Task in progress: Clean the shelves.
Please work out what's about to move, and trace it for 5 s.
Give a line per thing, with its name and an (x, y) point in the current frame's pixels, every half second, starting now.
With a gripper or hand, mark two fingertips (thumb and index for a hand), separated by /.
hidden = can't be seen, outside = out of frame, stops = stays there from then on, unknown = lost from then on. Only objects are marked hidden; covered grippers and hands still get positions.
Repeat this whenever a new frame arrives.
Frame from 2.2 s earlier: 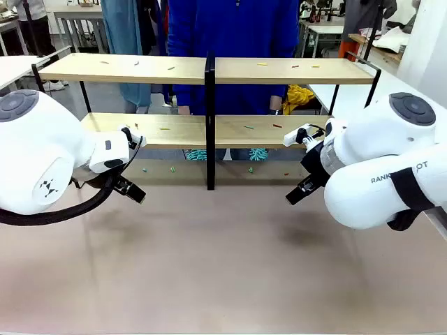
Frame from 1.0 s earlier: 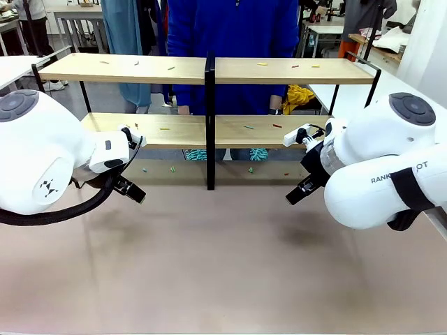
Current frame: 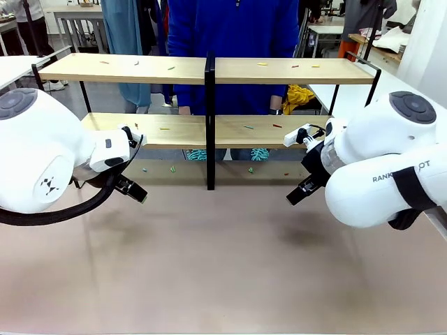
turquoise microfiber duster: (196, 148) (196, 148) (197, 147) (208, 142) (236, 114) (247, 41) (227, 2) hidden (213, 1) (201, 3) (186, 6)
hand on the left: (193, 134)/(189, 141) (193, 134)/(189, 141) (194, 133)/(189, 140) (201, 124)/(196, 132) (219, 90)/(213, 99) (233, 29)/(236, 37) (221, 1)/(228, 2) (208, 0)/(215, 0) (204, 0)/(212, 1) (200, 4)/(212, 4) (196, 9)/(212, 7)
robot's left gripper: (143, 201)/(119, 186) (121, 168)/(98, 158) outside outside (14, 28)/outside (55, 49)/(13, 41) (62, 53)/(20, 42) (69, 57)/(27, 44) (71, 59)/(30, 47) (71, 58)/(30, 46) (75, 60)/(37, 52)
robot's right gripper: (312, 185)/(289, 201) (343, 170)/(315, 175) (412, 116)/(381, 104) (403, 63)/(359, 62) (394, 59)/(348, 65) (386, 66)/(342, 69) stops

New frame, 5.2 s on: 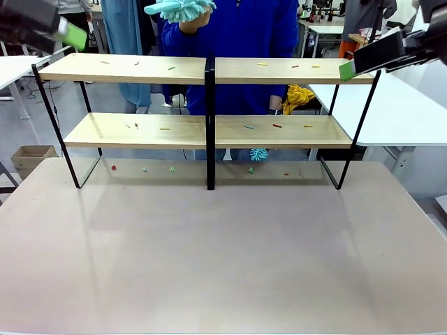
turquoise microfiber duster: (180, 7) (180, 8) (181, 10) (180, 11) (181, 13) (182, 14) (182, 14) (184, 12) (159, 7) (87, 2) hidden
turquoise microfiber duster: (259, 148) (259, 148) (259, 148) (259, 148) (259, 148) (259, 148) (260, 148) (265, 148) (268, 149) (267, 152) (285, 153)
hand on the left: (194, 11)/(212, 8) (194, 12)/(211, 9) (194, 13)/(211, 10) (193, 14)/(210, 11) (194, 17)/(210, 13) (194, 17)/(210, 14) (195, 17)/(211, 14) (198, 15)/(214, 10) (202, 99)/(204, 102) (196, 153)/(191, 160) (200, 152)/(195, 159)
hand on the right: (265, 136)/(269, 144) (265, 136)/(269, 144) (265, 136)/(269, 144) (265, 136)/(269, 144) (265, 136)/(269, 144) (265, 136)/(269, 144) (266, 137)/(270, 145) (270, 139)/(274, 147) (275, 146)/(277, 156) (268, 153)/(271, 161) (265, 153)/(269, 160)
robot's left gripper: (83, 45)/(59, 51) (60, 4)/(65, 49) (91, 13)/(91, 60) outside/(142, 36) (179, 3)/(170, 42) (179, 6)/(172, 39) (177, 15)/(176, 22) (177, 17)/(176, 22) (164, 5)/(163, 11) outside outside

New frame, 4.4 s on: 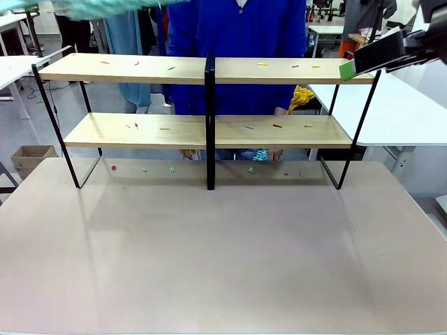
turquoise microfiber duster: (87, 2) hidden hidden hidden hidden (73, 45) (96, 94) (121, 142) (136, 166) (161, 165) (186, 163)
turquoise microfiber duster: (262, 151) (285, 153) hidden hidden (234, 123) (228, 144) (259, 151) (293, 150) (316, 148) hidden hidden
hand on the left: (196, 153)/(191, 159) (195, 155)/(190, 161) (220, 141)/(216, 148) (239, 123)/(235, 131) (232, 98)/(223, 102) (240, 111)/(229, 114) (265, 115)/(255, 119) (289, 113)/(279, 118) (307, 112)/(298, 117) outside outside
hand on the right: (269, 153)/(272, 161) (265, 156)/(270, 163) (262, 141)/(264, 148) (267, 129)/(268, 138) (295, 133)/(298, 141) (285, 133)/(288, 142) (285, 134)/(287, 142) outside outside outside outside
robot's left gripper: outside/(18, 5) outside outside outside outside outside outside outside outside (153, 175)/(148, 177) (152, 172)/(147, 173)

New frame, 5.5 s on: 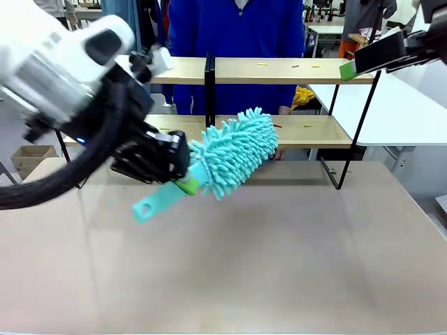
turquoise microfiber duster: (211, 162) (223, 152) (230, 142) (239, 136) (245, 138) (255, 141) (264, 142) (270, 140) (274, 138) (281, 137) (291, 136)
turquoise microfiber duster: hidden hidden hidden hidden (170, 31) (151, 31) (117, 31) (87, 31) hidden (98, 17) (150, 88)
hand on the left: outside outside outside outside (180, 6)/(163, 6) (156, 4)/(140, 5) (138, 2)/(124, 4) outside outside outside outside
hand on the right: (271, 153)/(274, 161) (270, 152)/(272, 160) (270, 139)/(272, 147) (275, 130)/(277, 139) (278, 131)/(280, 139) outside outside outside outside outside outside
robot's left gripper: (188, 187)/(183, 187) (223, 173)/(217, 174) (229, 164)/(224, 165) (244, 156)/(239, 156) (249, 159)/(243, 159) (252, 164)/(246, 164) (269, 170)/(264, 170) (274, 167)/(268, 168) (273, 167)/(268, 167) (282, 160)/(277, 160) (290, 158)/(285, 159)

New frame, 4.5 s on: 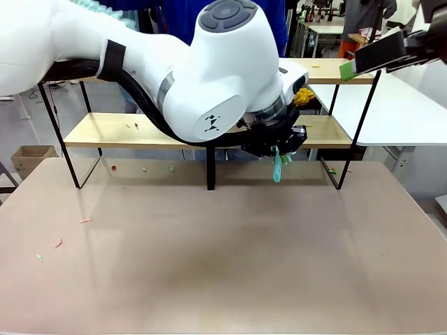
turquoise microfiber duster: (281, 137) (291, 136) (302, 135) (317, 134) (310, 137) (297, 140) (280, 142) (249, 135) (218, 128) (187, 121) (157, 114)
turquoise microfiber duster: (98, 17) (150, 88) (191, 145) hidden hidden hidden (212, 141) (231, 122) (251, 104) (270, 85) (289, 67)
yellow scrap: (308, 126) hidden hidden hidden hidden hidden (346, 188) stops
hand on the left: outside outside (176, 125)/(170, 130) (178, 148)/(173, 154) (184, 141)/(179, 148) (191, 127)/(185, 134) (200, 112)/(194, 120) (220, 94)/(214, 104) (240, 77)/(233, 88) (260, 60)/(253, 72) (280, 42)/(272, 56)
hand on the right: outside outside outside (262, 153)/(265, 161) (264, 147)/(267, 155) (266, 140)/(269, 148) (269, 134)/(272, 142) (272, 134)/(275, 142) (275, 134)/(278, 142) (278, 134)/(281, 142) (281, 134)/(284, 142)
robot's left gripper: (282, 160)/(277, 160) (290, 158)/(285, 159) (305, 157)/(300, 157) (314, 155)/(308, 156) (323, 142)/(318, 142) (280, 139)/(276, 140) (252, 155)/(248, 155) (150, 150)/(146, 149) (141, 152)/(137, 151) (141, 152)/(137, 151) (116, 160)/(112, 159)

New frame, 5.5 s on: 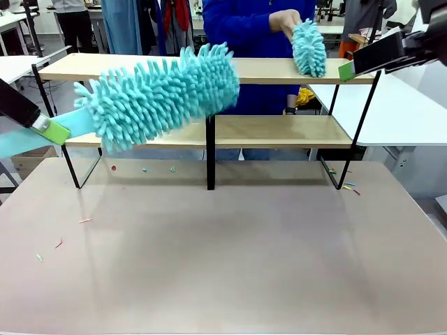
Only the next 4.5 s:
turquoise microfiber duster: (126, 107) (126, 108) (126, 117) (100, 87) hidden hidden hidden hidden hidden (49, 75)
turquoise microfiber duster: (309, 48) (329, 54) (368, 69) (354, 33) (292, 87) (223, 144) hidden hidden (193, 140) (196, 140)
hand on the left: (300, 25)/(292, 40) (324, 25)/(314, 40) (344, 22)/(336, 36) (313, 17)/(310, 29) (261, 71)/(258, 81) (215, 133)/(210, 139) (196, 151)/(190, 157) (186, 136)/(182, 142) (183, 109)/(178, 114) (193, 106)/(187, 111)
hand on the right: (284, 134)/(287, 142) (288, 134)/(291, 142) (291, 134)/(294, 142) (293, 134)/(296, 142) (295, 135)/(298, 143) (280, 145)/(282, 153) (266, 153)/(270, 161) (265, 153)/(268, 160) (267, 146)/(270, 154) (272, 133)/(275, 142)
robot's left gripper: (99, 156)/(96, 155) (99, 156)/(96, 155) (67, 144)/(65, 143) (85, 145)/(82, 145) outside outside outside outside outside outside

